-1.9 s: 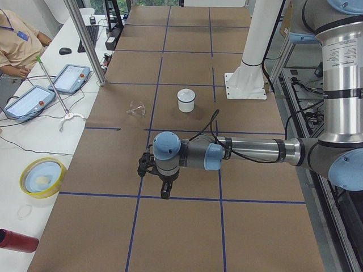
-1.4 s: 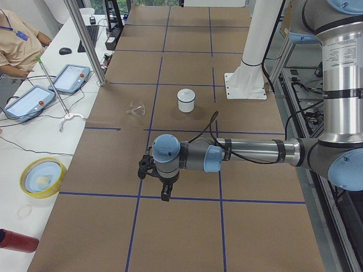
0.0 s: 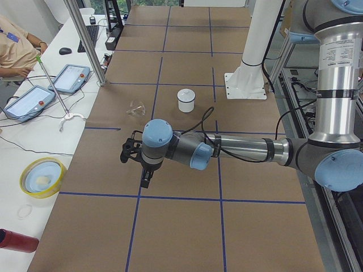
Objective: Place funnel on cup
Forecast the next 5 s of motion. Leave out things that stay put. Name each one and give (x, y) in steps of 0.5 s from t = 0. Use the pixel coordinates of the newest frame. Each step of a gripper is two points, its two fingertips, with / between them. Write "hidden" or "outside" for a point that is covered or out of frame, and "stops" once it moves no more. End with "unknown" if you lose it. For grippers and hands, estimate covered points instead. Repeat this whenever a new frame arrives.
robot's left gripper: (146, 184)/(152, 164) (141, 177)/(148, 159) (145, 151)/(148, 135) (154, 112)/(154, 99) (172, 96)/(171, 84) (181, 93)/(180, 82) (184, 94)/(184, 84) (186, 95)/(185, 85) (186, 94)/(186, 87) stops

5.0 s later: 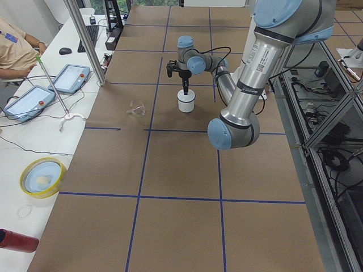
white round cup lid: (186, 95) (186, 94) (188, 100) (191, 110) (194, 119) (195, 120) stops
robot's left gripper: (186, 95)/(186, 88) (186, 94)/(186, 90) (183, 89)/(183, 85) (191, 107)/(191, 103) (195, 119)/(195, 115) (196, 121)/(196, 117) (195, 122)/(195, 113) (177, 114)/(177, 102) (153, 103)/(146, 89) (142, 106)/(131, 95) (143, 107)/(132, 97)

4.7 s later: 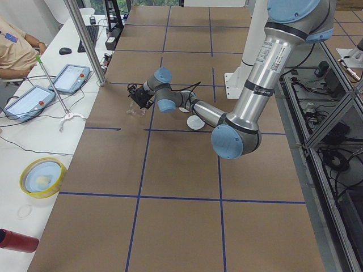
clear funnel: (137, 109) (137, 109) (137, 109) (137, 109) (137, 109) (137, 109) (139, 87) (162, 82) (185, 78) (188, 83) (188, 87)
robot's left gripper: (141, 108)/(130, 97) (144, 105)/(134, 96) (140, 102)/(131, 96) (136, 108)/(128, 102) (133, 106)/(131, 104) (132, 103)/(132, 102) (134, 80)/(133, 79) (154, 69)/(154, 68) (180, 73)/(180, 72) (187, 79)/(187, 78) (184, 81)/(184, 81)

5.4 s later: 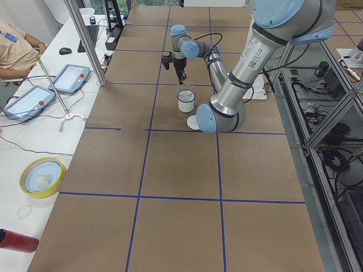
robot's left gripper: (182, 85)/(182, 85) (182, 87)/(182, 86) (184, 88)/(184, 88) (186, 91)/(184, 86) (181, 93)/(179, 83) (161, 119)/(164, 107) (147, 178)/(155, 161) (161, 218)/(165, 196) (163, 218)/(166, 195) (162, 212)/(166, 189) (163, 210)/(167, 188)

